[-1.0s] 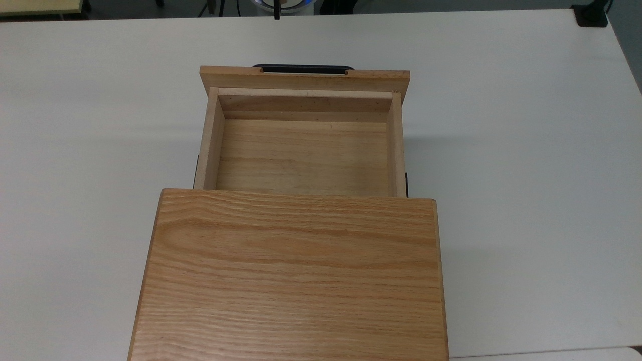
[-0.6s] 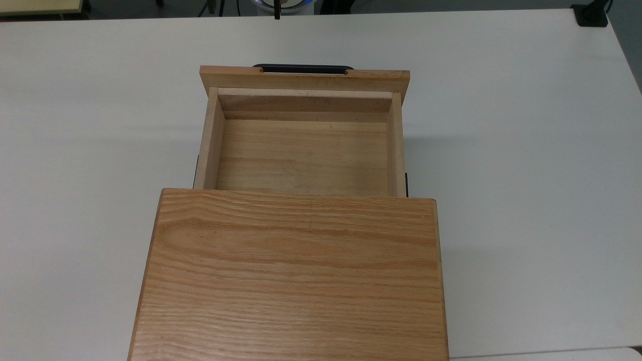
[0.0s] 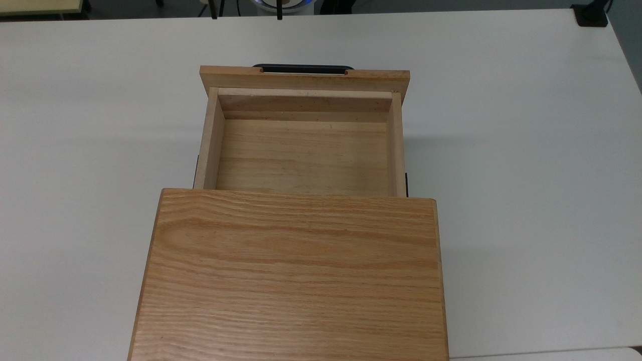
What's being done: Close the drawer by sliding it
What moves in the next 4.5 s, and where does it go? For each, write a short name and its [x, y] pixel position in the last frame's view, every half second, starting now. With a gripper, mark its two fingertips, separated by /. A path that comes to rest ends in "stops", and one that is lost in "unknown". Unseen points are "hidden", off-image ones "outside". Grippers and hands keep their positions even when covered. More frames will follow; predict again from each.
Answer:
wooden drawer with black handle: [304, 142] [304, 142] [304, 145] [302, 167] [300, 212] [298, 255] [296, 274] stops
gripper: [220, 17]/[278, 17] [254, 35]/[299, 30] [295, 62]/[306, 62] [298, 91]/[309, 93] [286, 130]/[296, 134] [275, 174]/[285, 178] [268, 187]/[278, 192] [253, 75]/[264, 80] outside [204, 1]/[263, 8]

